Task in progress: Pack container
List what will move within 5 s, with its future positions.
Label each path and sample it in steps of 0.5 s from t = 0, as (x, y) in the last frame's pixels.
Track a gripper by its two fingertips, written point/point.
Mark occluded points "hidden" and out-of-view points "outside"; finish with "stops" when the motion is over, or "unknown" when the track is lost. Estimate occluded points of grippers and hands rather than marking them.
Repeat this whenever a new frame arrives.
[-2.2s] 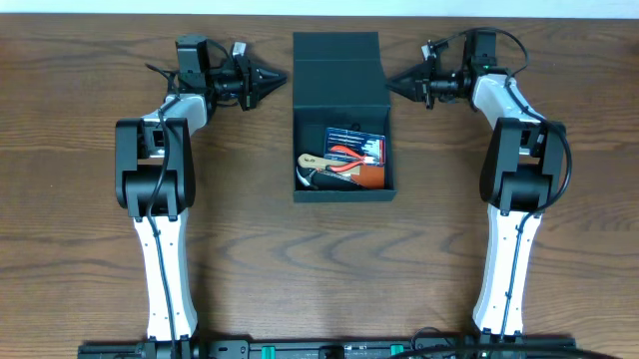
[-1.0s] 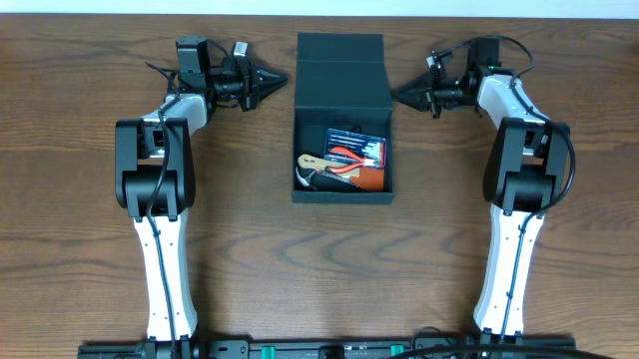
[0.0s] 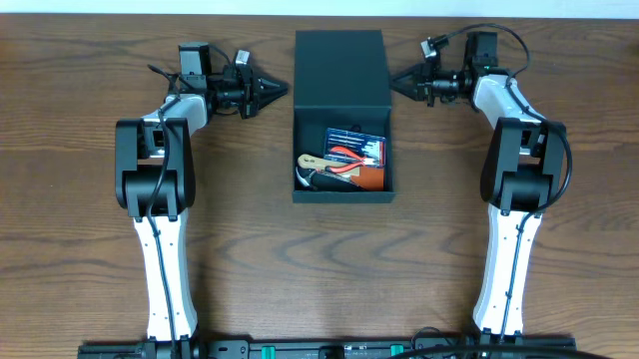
dark teal box with hinged lid: (342, 118) (342, 112) (342, 112) (333, 105) (334, 104) (353, 113) (353, 113) (353, 113) (352, 113) (333, 107) (330, 107)
left gripper: (289, 87)/(289, 90) (289, 87)/(289, 90) (295, 81)/(295, 84) (294, 79)/(294, 82) (297, 75)/(297, 78) (307, 69)/(307, 72) (296, 73)/(296, 76) (286, 83)/(286, 86) (285, 85)/(285, 88) stops
right gripper: (387, 84)/(387, 81) (386, 83)/(386, 80) (386, 84)/(386, 81) (381, 82)/(381, 79) (378, 84)/(378, 81) (380, 92)/(380, 88) (419, 92)/(419, 89) (407, 101)/(407, 98) (400, 98)/(400, 95) (380, 89)/(380, 86) (378, 89)/(378, 86)

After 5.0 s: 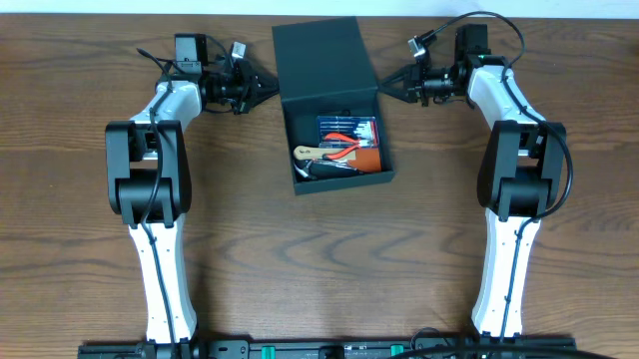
dark teal box with hinged lid: (330, 107) (330, 113) (330, 118) (329, 121) (328, 124) (327, 123) (327, 123) (327, 124) (327, 124) (329, 118) (331, 109)
left gripper: (282, 87)/(282, 90) (283, 93)/(283, 96) (284, 99)/(284, 103) (283, 103)/(283, 107) (282, 107)/(282, 111) (283, 99)/(283, 103) (283, 99)/(283, 103) (284, 99)/(284, 103) (284, 99)/(284, 103) (284, 94)/(284, 98) (285, 85)/(285, 89)
right gripper: (378, 89)/(378, 86) (380, 101)/(380, 98) (380, 110)/(380, 107) (378, 104)/(378, 101) (377, 99)/(377, 96) (375, 93)/(375, 90) (377, 96)/(377, 93) (379, 94)/(379, 91) (377, 92)/(377, 89) (371, 89)/(371, 86) (366, 86)/(366, 82)

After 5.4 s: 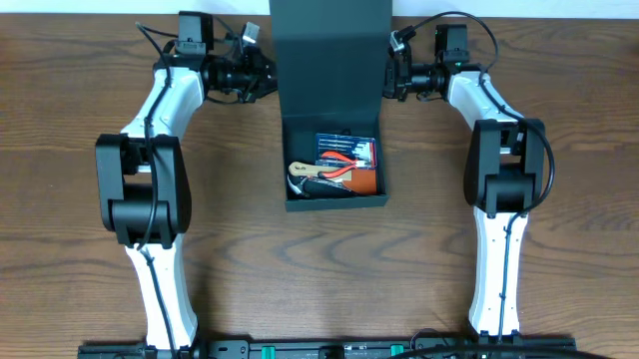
dark teal box with hinged lid: (332, 102) (334, 123) (335, 144) (335, 162) stops
left gripper: (286, 79)/(286, 83) (271, 93)/(270, 97) (257, 107)/(255, 111) (249, 121)/(246, 124) (267, 133)/(263, 135) (274, 138)/(270, 140) (266, 132)/(267, 134) (254, 122)/(264, 126) (242, 112)/(260, 117) (160, 100)/(200, 104) (125, 118)/(192, 116)
right gripper: (361, 84)/(361, 80) (378, 91)/(377, 88) (395, 99)/(394, 95) (406, 110)/(403, 107) (393, 138)/(389, 135) (385, 166)/(381, 163) (381, 158)/(381, 155) (382, 141)/(388, 137) (382, 123)/(396, 119) (466, 94)/(504, 92) (467, 112)/(534, 114)

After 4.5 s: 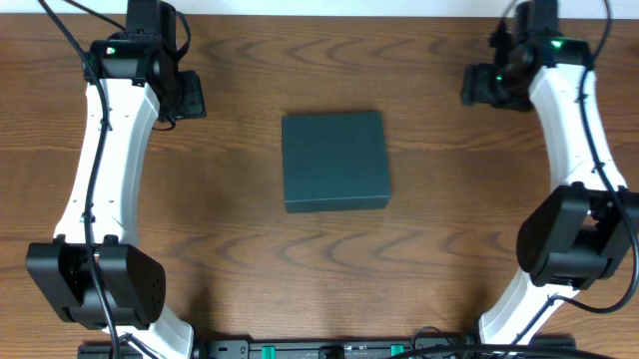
left gripper: (160, 100)/(200, 104) (125, 118)/(192, 116) (110, 189)/(188, 187) (111, 195)/(189, 191) (111, 200)/(190, 195) stops
right gripper: (466, 94)/(504, 92) (467, 112)/(534, 114) (453, 192)/(525, 193) (458, 203)/(531, 203) (462, 213)/(536, 213) (467, 220)/(540, 217) (451, 205)/(518, 198) (437, 201)/(500, 192) stops

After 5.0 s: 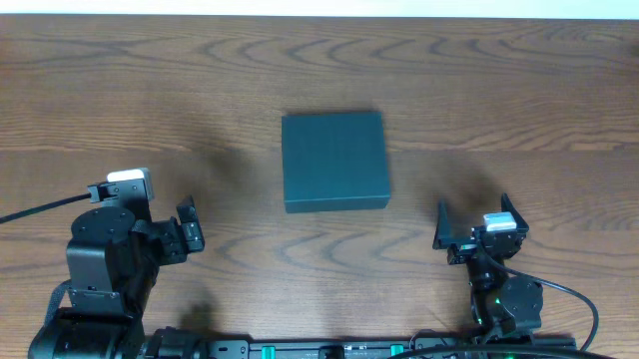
left gripper: (112, 203)/(191, 197) (112, 203)/(191, 197) (112, 203)/(191, 197) (112, 203)/(191, 197) (112, 203)/(191, 197) (112, 203)/(191, 197) (112, 203)/(191, 197) (112, 203)/(191, 197) (112, 203)/(191, 197) (112, 205)/(189, 200) (125, 216)/(192, 207)

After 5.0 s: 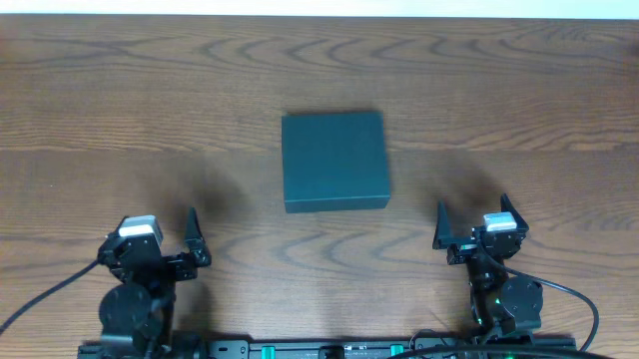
left gripper: (125, 216)/(192, 207) (139, 198)/(201, 191) (150, 201)/(210, 196) (163, 198)/(223, 201) stops

